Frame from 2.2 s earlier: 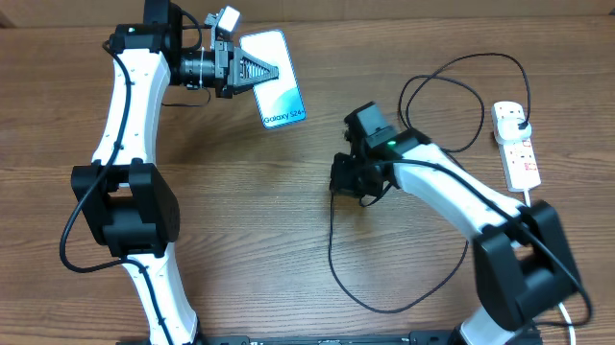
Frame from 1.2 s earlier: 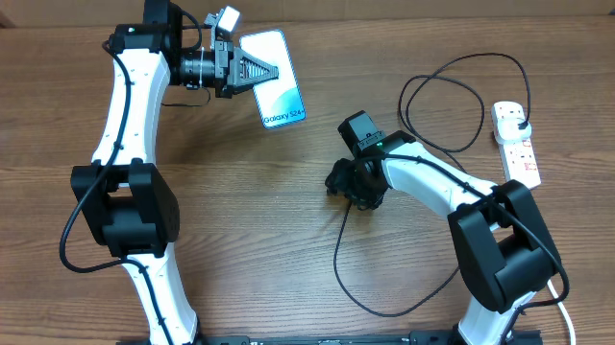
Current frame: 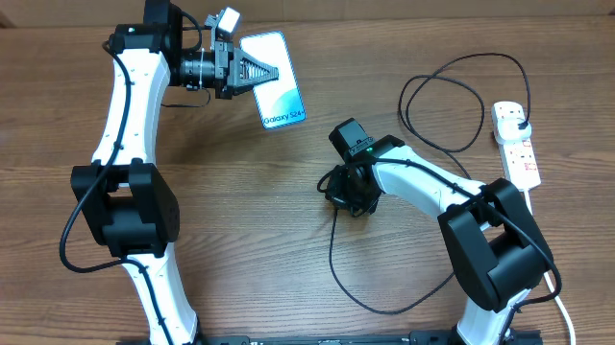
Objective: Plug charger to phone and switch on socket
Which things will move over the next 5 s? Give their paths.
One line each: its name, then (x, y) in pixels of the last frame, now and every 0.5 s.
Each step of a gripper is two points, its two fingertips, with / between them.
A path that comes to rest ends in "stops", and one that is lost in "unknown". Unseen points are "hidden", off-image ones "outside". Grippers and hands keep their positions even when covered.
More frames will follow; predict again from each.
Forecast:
Galaxy smartphone: (273, 80) (282, 81) (290, 83) (299, 84) stops
black charger cable plug: (337, 196) (329, 179) (321, 162) (313, 145) (312, 142) stops
robot's left gripper: (276, 73)/(276, 73) (276, 73)/(276, 72) (281, 69)/(281, 69) (301, 76)/(301, 75) (301, 75)/(301, 75) (301, 73)/(301, 73) (302, 74)/(302, 74) (303, 75)/(303, 75) stops
robot's right gripper: (339, 204)/(339, 204) (327, 187)/(327, 187) (324, 177)/(324, 177) (314, 163)/(314, 163) (313, 161)/(313, 161) (311, 158)/(312, 158) (312, 158)/(312, 158) (312, 158)/(312, 158) (313, 159)/(313, 159) (314, 157)/(314, 157) (317, 155)/(317, 155)

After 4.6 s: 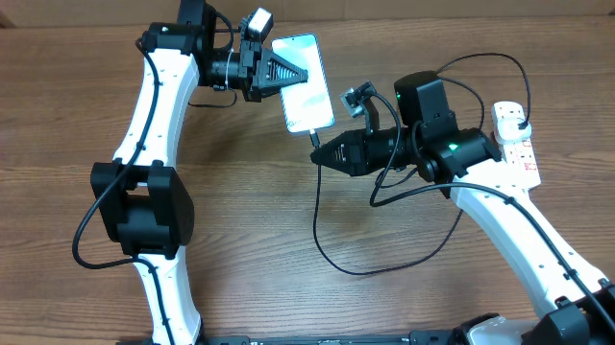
Galaxy smartphone: (304, 83) (301, 83) (302, 82) (303, 85) (306, 89) (306, 98) (287, 116) (276, 135) (272, 150) (272, 161) (274, 171)
black charger cable plug: (315, 139) (314, 137) (313, 137) (314, 138) (317, 142) (314, 149) (292, 165) (279, 182) (274, 194) (275, 204) (278, 213)
robot's left gripper: (306, 76)/(306, 76) (305, 75)/(305, 75) (305, 76)/(305, 76) (307, 79)/(307, 79) (309, 81)/(309, 81) (311, 91)/(311, 90) (293, 113)/(293, 112) (277, 134)/(277, 134) (273, 146)/(273, 146) (274, 163)/(274, 163) (276, 168)/(276, 168)
robot's right gripper: (316, 156)/(316, 156) (316, 153)/(316, 153) (314, 151)/(314, 151) (314, 151)/(314, 151) (315, 154)/(315, 154) (317, 158)/(328, 158) (328, 170)/(347, 171) (338, 173)/(358, 174) stops

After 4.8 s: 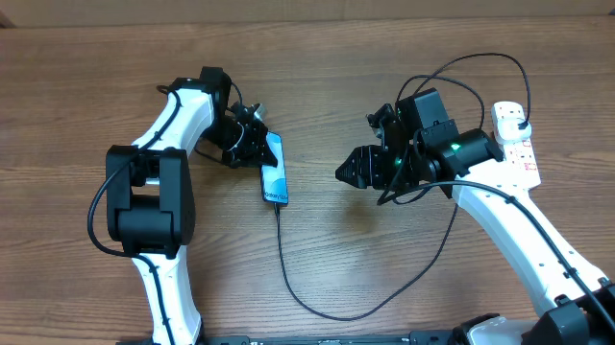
robot's left gripper: (275, 164)/(275, 164) (275, 172)/(276, 172) (274, 172)/(277, 171) (273, 172)/(278, 170) (273, 173)/(278, 170) (272, 173)/(279, 170) (272, 172)/(280, 169) (268, 173)/(278, 169) (262, 174)/(273, 170) (240, 150)/(254, 145) (179, 85)/(220, 74)

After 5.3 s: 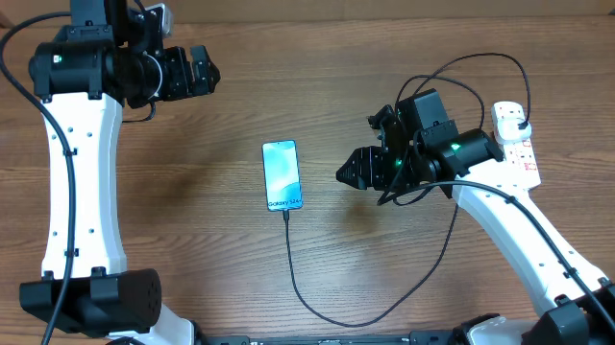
robot's right gripper: (341, 176)/(363, 178) (341, 176)/(363, 178) (341, 177)/(363, 179) (342, 179)/(364, 181) (342, 177)/(365, 180) (442, 123)/(451, 128) (544, 113)/(544, 113) (558, 127)/(558, 127) (549, 129)/(549, 129) (548, 136)/(548, 136) (536, 142)/(536, 142)

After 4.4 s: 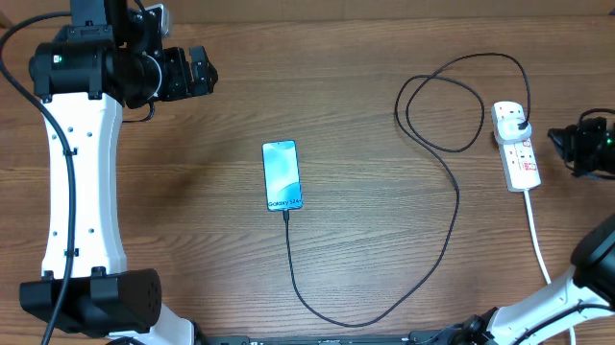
robot's right gripper: (552, 134)/(552, 134) (537, 143)/(537, 143) (532, 139)/(532, 139) (529, 141)/(529, 141) (526, 142)/(526, 142) (505, 147)/(505, 147) (528, 153)/(528, 153) (547, 136)/(547, 136) (503, 125)/(503, 125) (445, 134)/(447, 135) (409, 164)/(423, 166)

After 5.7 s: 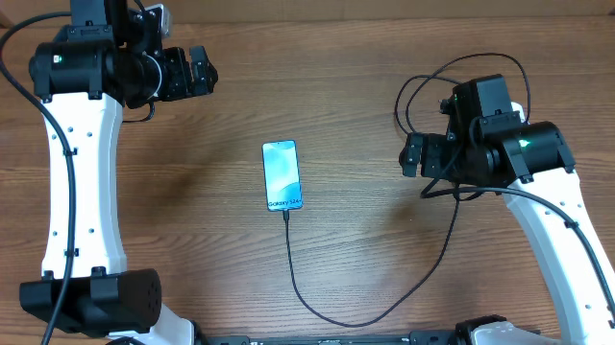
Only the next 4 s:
robot's right gripper: (404, 160)/(454, 166) (404, 160)/(455, 166) (404, 160)/(455, 166) (404, 159)/(455, 166) (403, 152)/(453, 158) (424, 123)/(478, 128) (472, 156)/(524, 164) (467, 180)/(515, 186) (454, 185)/(500, 188)

